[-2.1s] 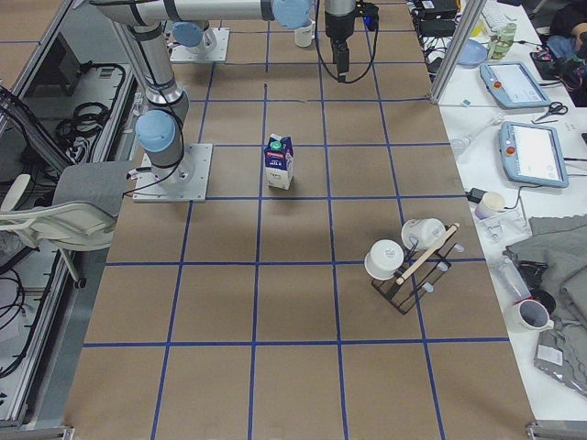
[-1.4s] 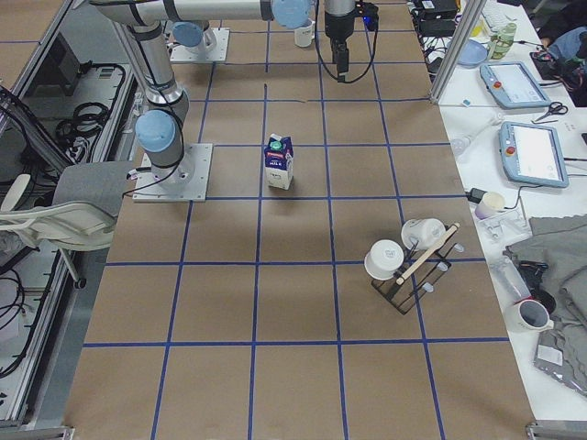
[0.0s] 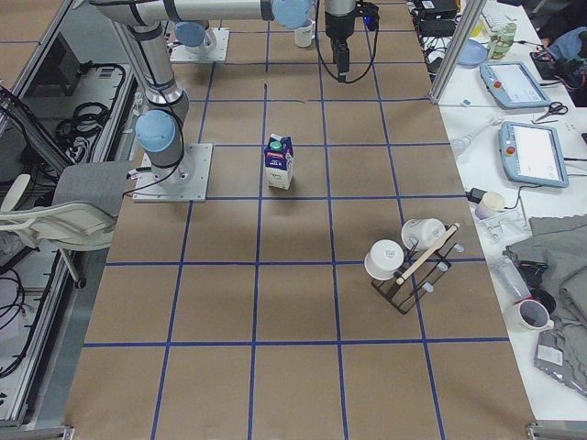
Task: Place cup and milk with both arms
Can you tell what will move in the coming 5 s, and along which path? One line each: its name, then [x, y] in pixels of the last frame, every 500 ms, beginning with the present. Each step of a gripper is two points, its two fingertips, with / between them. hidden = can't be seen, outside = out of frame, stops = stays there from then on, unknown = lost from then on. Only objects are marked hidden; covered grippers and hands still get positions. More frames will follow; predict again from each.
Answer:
white cup: [304, 34] [304, 34] [304, 34] [304, 34] [304, 33] [304, 32] [305, 43] [305, 59] [307, 73] [312, 80] [318, 86]
right gripper: [342, 82]/[342, 74] [342, 82]/[342, 74] [342, 82]/[342, 74] [342, 82]/[342, 74] [342, 82]/[342, 74] [342, 82]/[342, 74] [339, 86]/[339, 79] [335, 92]/[336, 84] [327, 101]/[329, 93] [306, 120]/[310, 111] [285, 138]/[291, 129]
left gripper: outside outside outside [299, 25]/[294, 25] [299, 25]/[294, 25] [300, 24]/[294, 24] [300, 35]/[295, 35] [301, 50]/[297, 50] [303, 64]/[299, 64] [309, 71]/[305, 71] [315, 79]/[310, 79]

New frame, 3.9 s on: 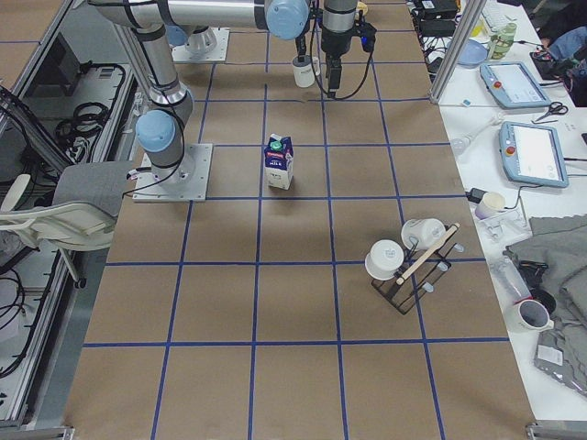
blue and white milk carton: [279, 162] [279, 162] [279, 162] [279, 162] [279, 162] [279, 162] [280, 163] [283, 163] [300, 153] [318, 136] [320, 118]
white cup: [305, 71] [311, 78] [317, 85] [318, 86] [319, 87] [319, 87] [319, 87] [319, 87] hidden hidden hidden
right gripper: [331, 97]/[333, 89] [310, 116]/[314, 107] [290, 134]/[295, 125] [282, 142]/[288, 133] [279, 147]/[285, 137] [275, 152]/[282, 142] [276, 153]/[282, 143] [279, 152]/[284, 143] [300, 140]/[303, 131] [319, 122]/[320, 114] [322, 104]/[323, 96]
left gripper: [302, 62]/[298, 62] [308, 70]/[303, 70] [313, 77]/[309, 77] outside outside outside outside outside outside outside outside

